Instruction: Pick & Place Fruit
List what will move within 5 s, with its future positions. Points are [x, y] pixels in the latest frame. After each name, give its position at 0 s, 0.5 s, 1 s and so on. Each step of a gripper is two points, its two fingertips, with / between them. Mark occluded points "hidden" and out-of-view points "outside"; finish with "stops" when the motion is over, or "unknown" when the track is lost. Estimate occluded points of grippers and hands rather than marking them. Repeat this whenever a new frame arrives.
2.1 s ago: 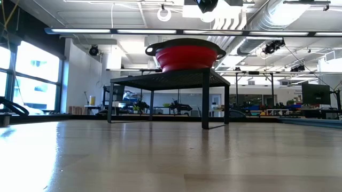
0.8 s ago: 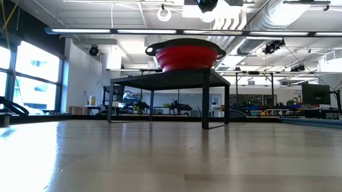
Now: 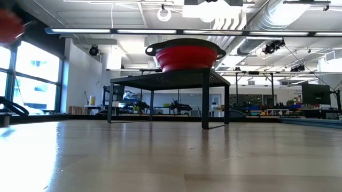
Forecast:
red-orange fruit: [6, 26] [103, 2] hidden hidden hidden hidden hidden hidden hidden hidden hidden
robot's left gripper: [17, 47]/outside [123, 3]/outside outside outside outside outside outside outside outside outside outside

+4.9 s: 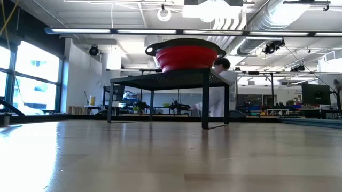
red-orange fruit: hidden hidden hidden hidden [185, 5] [193, 21] [194, 35] hidden hidden hidden hidden
robot's left gripper: outside outside outside outside outside [134, 1]/outside [134, 1]/outside outside [126, 16]/[124, 7] [111, 26]/[104, 19] [92, 34]/[79, 27]
robot's right gripper: outside outside outside outside outside [197, 23]/[197, 23] [197, 33]/[197, 33] [195, 31]/[198, 33] [205, 3]/[207, 8] outside outside

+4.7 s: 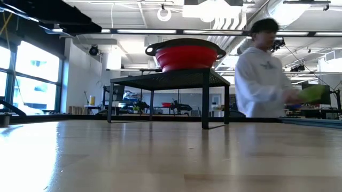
robot's left gripper: [102, 28]/[92, 21] [88, 27]/[73, 20] [76, 31]/[56, 24] [58, 28]/[25, 20] [58, 33]/[25, 25] [58, 33]/[26, 25] [58, 34]/[25, 27] [57, 37]/[24, 29] stops
robot's right gripper: outside outside outside outside outside outside [290, 10]/[289, 10] [283, 32]/[283, 32] [274, 45]/[274, 45] stops

